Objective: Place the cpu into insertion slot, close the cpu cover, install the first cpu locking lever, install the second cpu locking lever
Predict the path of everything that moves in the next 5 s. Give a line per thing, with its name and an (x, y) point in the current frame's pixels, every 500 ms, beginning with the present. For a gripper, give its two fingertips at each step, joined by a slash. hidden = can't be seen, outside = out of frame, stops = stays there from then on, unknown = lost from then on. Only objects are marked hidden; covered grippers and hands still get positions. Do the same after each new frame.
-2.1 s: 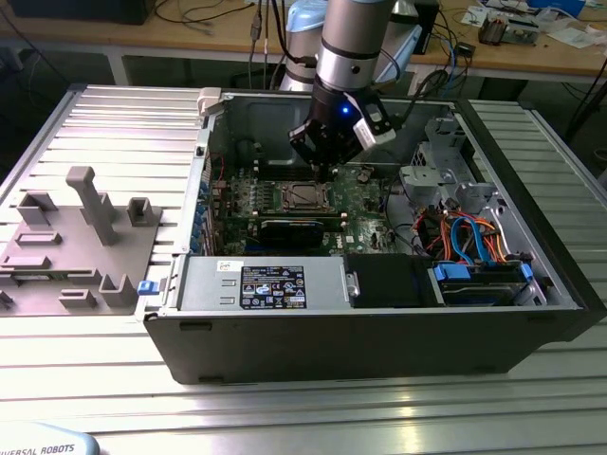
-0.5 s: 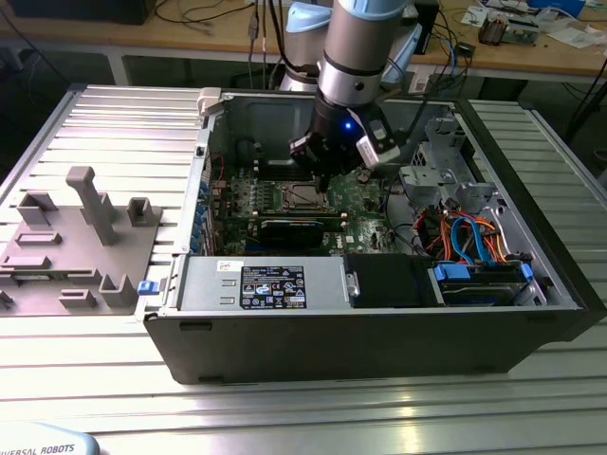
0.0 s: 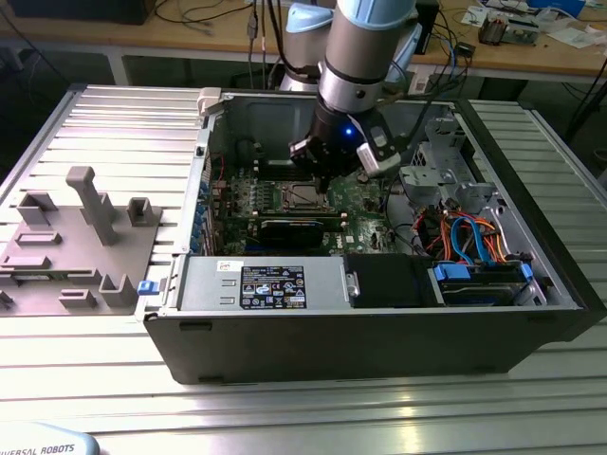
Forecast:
metal cpu locking lever: (325, 198) (325, 198) (325, 198) (324, 198) (322, 198) (318, 199) (314, 200) (311, 202) (307, 205) stops
gripper: (322, 190)/(322, 190) (323, 192)/(322, 192) (323, 196)/(323, 196) (322, 199)/(322, 199) (319, 200)/(319, 200) (311, 200)/(311, 200) (305, 202)/(304, 202) (297, 203)/(297, 203) (291, 204)/(291, 204) (287, 207)/(287, 207) (283, 208)/(282, 208)

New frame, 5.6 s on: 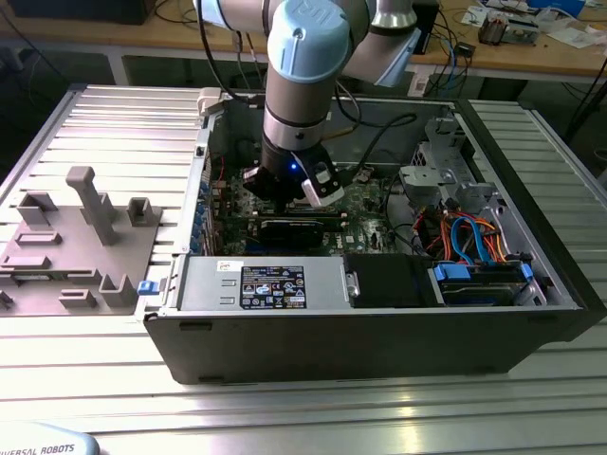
gripper: (281, 210)/(280, 210) (281, 210)/(280, 210) (280, 210)/(280, 210) (280, 209)/(280, 209) (280, 209)/(280, 209) (283, 207)/(283, 207) (298, 207)/(297, 207) (305, 206)/(304, 206) (307, 201)/(307, 201) (307, 196)/(307, 196) (307, 194)/(307, 194)

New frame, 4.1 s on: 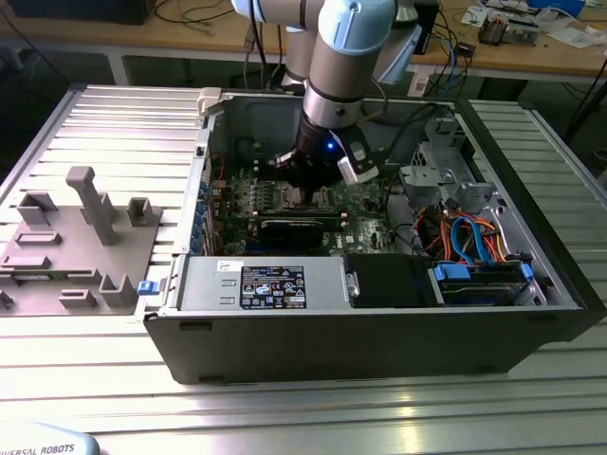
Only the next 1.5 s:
gripper: (307, 200)/(307, 200) (307, 196)/(307, 196) (307, 193)/(307, 193) (308, 187)/(308, 187)

